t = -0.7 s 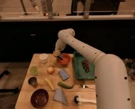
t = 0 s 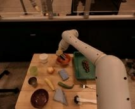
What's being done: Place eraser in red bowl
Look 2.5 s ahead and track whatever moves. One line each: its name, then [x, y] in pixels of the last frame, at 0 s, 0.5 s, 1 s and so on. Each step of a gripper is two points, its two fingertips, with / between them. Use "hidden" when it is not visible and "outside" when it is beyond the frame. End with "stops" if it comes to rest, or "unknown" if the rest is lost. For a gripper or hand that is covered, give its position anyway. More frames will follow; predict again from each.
robot's right gripper: [58, 52]/[59, 52] [60, 52]/[60, 51] [61, 52]/[61, 52] [60, 55]/[62, 50] [60, 57]/[63, 47] [60, 57]/[63, 47]

